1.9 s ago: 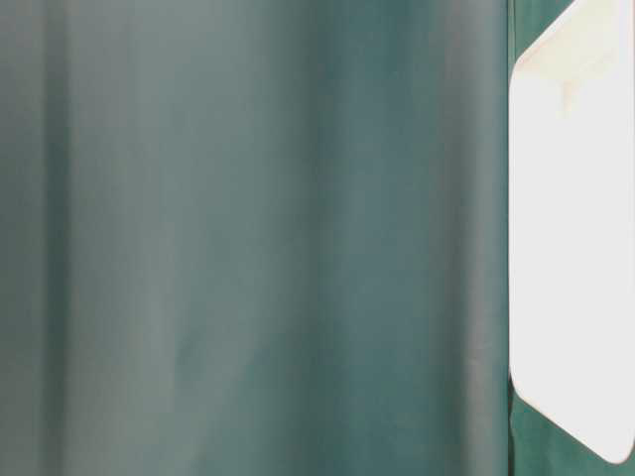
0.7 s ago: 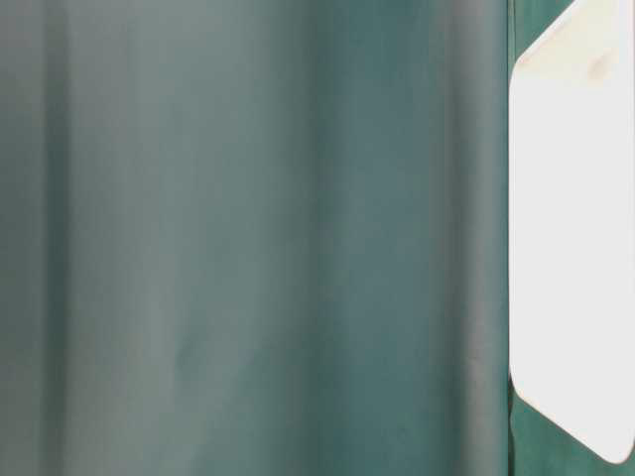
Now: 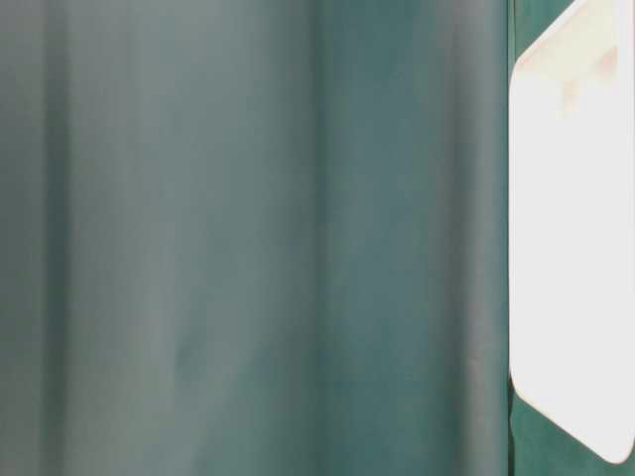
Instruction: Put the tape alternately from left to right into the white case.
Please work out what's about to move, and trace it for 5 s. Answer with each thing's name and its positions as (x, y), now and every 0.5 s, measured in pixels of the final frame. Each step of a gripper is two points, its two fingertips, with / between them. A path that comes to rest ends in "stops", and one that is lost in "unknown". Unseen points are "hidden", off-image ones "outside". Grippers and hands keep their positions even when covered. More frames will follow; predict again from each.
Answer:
right gripper: outside (401, 20)/(446, 0) (448, 50)/(491, 8) (478, 81)/(528, 30) (484, 87)/(537, 35) (501, 72)/(556, 7) (526, 55)/(595, 0) (583, 95)/(628, 21) (627, 138)/(633, 72) (633, 184)/(633, 131) (633, 203)/(633, 160)

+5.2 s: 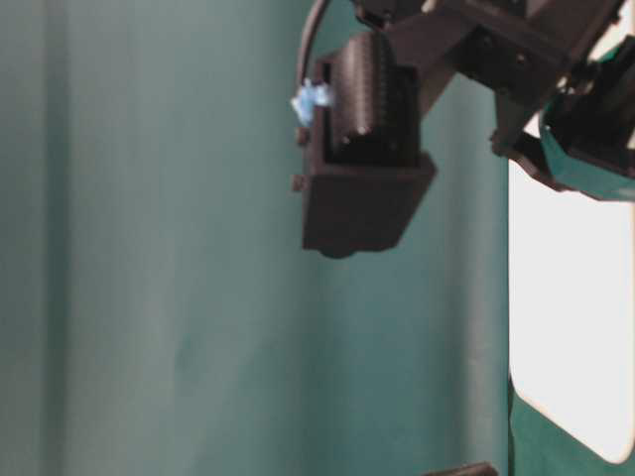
red tape roll: hidden hidden hidden hidden hidden (601, 224) (559, 216) (503, 205) (473, 189) (497, 162) (520, 134)
right gripper: (633, 208)/(633, 169) (633, 223)/(633, 191) (633, 223)/(633, 204) (633, 221)/(633, 206) (633, 200)/(633, 186) (610, 201)/(633, 178) (559, 202)/(592, 184) (502, 200)/(536, 194) (471, 190)/(506, 191) (493, 163)/(529, 163) (514, 137)/(553, 134)

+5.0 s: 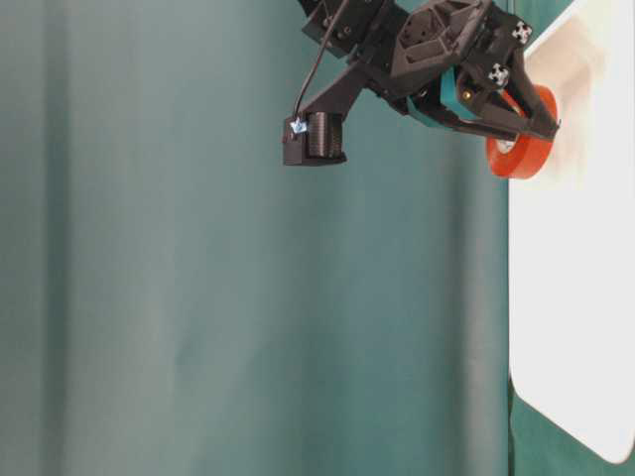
red tape roll: (522, 132) (554, 129) (573, 128) stops
right gripper: (516, 135)/(555, 132) (496, 140)/(538, 136) (470, 158)/(518, 145) (460, 166)/(514, 135) (477, 143)/(532, 99) (480, 136)/(536, 88) (482, 136)/(538, 88) (484, 136)/(540, 88) (489, 135)/(547, 87) (495, 134)/(554, 86) (496, 134)/(556, 85)
left gripper: outside outside outside outside outside outside outside (633, 441)/(633, 474) (633, 429)/(633, 460) (633, 415)/(633, 440) (633, 419)/(633, 434)

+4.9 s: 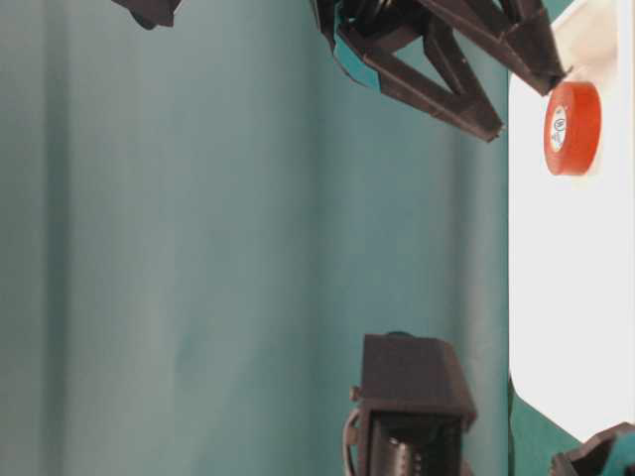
blue tape roll: hidden hidden hidden hidden hidden hidden (564, 220) (600, 209) (606, 207) stops
right gripper: (496, 134)/(556, 85) (496, 134)/(556, 85) (497, 134)/(556, 85) (497, 134)/(556, 84) (499, 132)/(557, 82) (500, 131)/(559, 80) (504, 130)/(563, 79) (512, 130)/(573, 77) (513, 130)/(574, 76) (514, 129)/(576, 76) (524, 121)/(590, 58)
left gripper: (633, 416)/(633, 431) (633, 427)/(633, 442) (633, 438)/(633, 453) (627, 430)/(628, 444) (588, 350)/(592, 359) (549, 270)/(557, 274) (523, 222)/(539, 221) (517, 220)/(546, 213) (499, 267)/(542, 269) (509, 334)/(563, 361) (531, 381)/(592, 428)

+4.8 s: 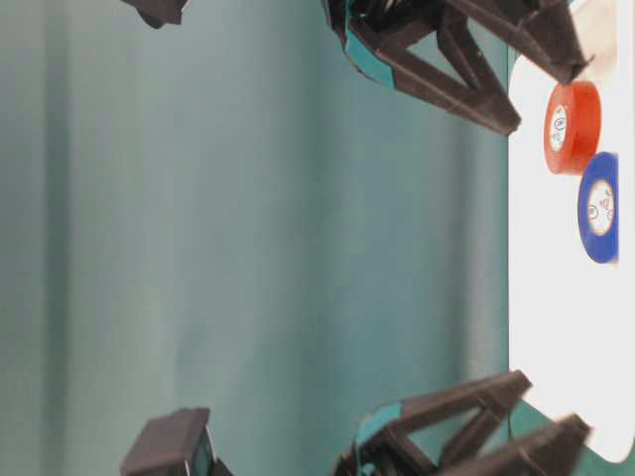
right gripper: (515, 128)/(576, 75) (537, 112)/(608, 34) (586, 114)/(630, 16) (633, 145)/(633, 47) (633, 189)/(633, 112) (633, 225)/(633, 176) (633, 238)/(633, 210) (633, 244)/(633, 223) (633, 262)/(633, 237) (627, 227)/(633, 203) (575, 197)/(607, 178)
left gripper: (525, 378)/(584, 421) (539, 386)/(603, 436) (545, 389)/(613, 444) (546, 386)/(613, 440) (553, 385)/(621, 440) (560, 387)/(631, 444) (564, 390)/(633, 448) (566, 392)/(633, 450) (569, 394)/(633, 453) (576, 401)/(633, 462) (580, 404)/(633, 465)

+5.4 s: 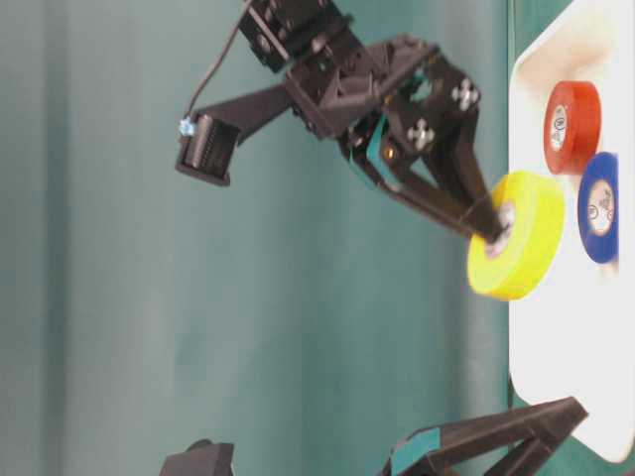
yellow tape roll: (516, 235) (538, 255) (560, 275) (581, 295) stops
right gripper: (487, 237)/(501, 227) (485, 252)/(502, 249) (483, 267)/(503, 271) (481, 282)/(504, 293) (468, 251)/(481, 252) (446, 209)/(475, 205) (501, 166)/(542, 139) (505, 110)/(547, 69) (503, 97)/(544, 54) stops
left gripper: (581, 405)/(633, 466) (584, 406)/(633, 468) (587, 408)/(633, 471) (589, 410)/(633, 473) (589, 410)/(633, 473) (590, 411)/(633, 474) (591, 413)/(633, 474) (599, 419)/(633, 474) outside outside outside

